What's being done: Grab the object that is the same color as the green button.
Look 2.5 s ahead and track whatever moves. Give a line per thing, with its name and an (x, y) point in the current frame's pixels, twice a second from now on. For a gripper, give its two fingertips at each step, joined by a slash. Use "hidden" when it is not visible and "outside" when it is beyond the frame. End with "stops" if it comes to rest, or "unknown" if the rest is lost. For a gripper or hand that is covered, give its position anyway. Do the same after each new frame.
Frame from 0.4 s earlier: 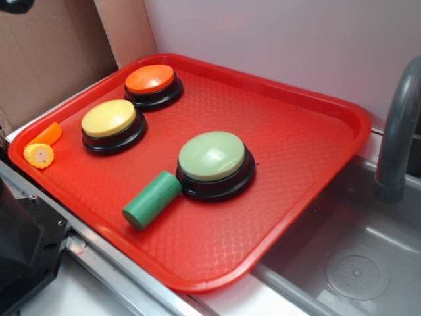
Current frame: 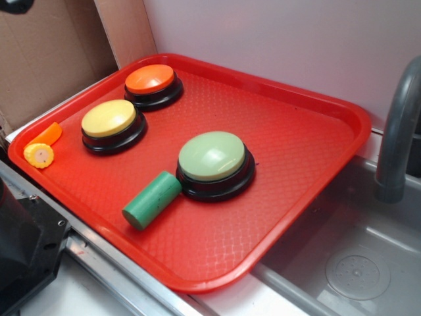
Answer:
green cylinder: (152, 200) (152, 200) (152, 200) (152, 200) (144, 183) (120, 106)
robot's right gripper: outside/(25, 17) (69, 83)/(111, 96) (121, 158)/(162, 177) (136, 202)/(173, 222) (140, 205)/(169, 219) (115, 120)/(142, 127)

